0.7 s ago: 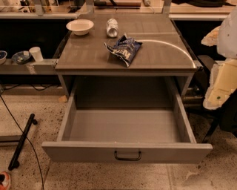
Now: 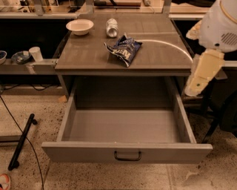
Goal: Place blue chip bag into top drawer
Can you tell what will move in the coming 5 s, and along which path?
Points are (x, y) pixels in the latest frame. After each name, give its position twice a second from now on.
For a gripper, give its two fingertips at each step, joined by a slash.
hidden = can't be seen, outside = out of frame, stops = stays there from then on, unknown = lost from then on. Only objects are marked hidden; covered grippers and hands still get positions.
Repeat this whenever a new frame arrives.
blue chip bag: (124, 49) (124, 49) (124, 49) (124, 49) (124, 49) (119, 48) (113, 46) (108, 52) (103, 72) (102, 86) (99, 95)
robot gripper with yellow fingers: (190, 94)/(187, 36) (139, 76)/(141, 35) (111, 68)/(117, 35) (102, 65)/(110, 36) (106, 60)/(113, 38) (106, 52)/(110, 36) (106, 44)/(108, 34) (104, 46)/(104, 39) (100, 65)/(97, 58) (98, 79)/(95, 73) (93, 91)/(89, 86)

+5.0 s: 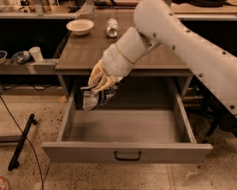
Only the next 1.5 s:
blue chip bag: (99, 95) (98, 100) (96, 104) (96, 106)
robot gripper with yellow fingers: (93, 91)/(89, 86) (91, 99)/(87, 94) (91, 103)/(87, 99) (91, 104)/(87, 98)

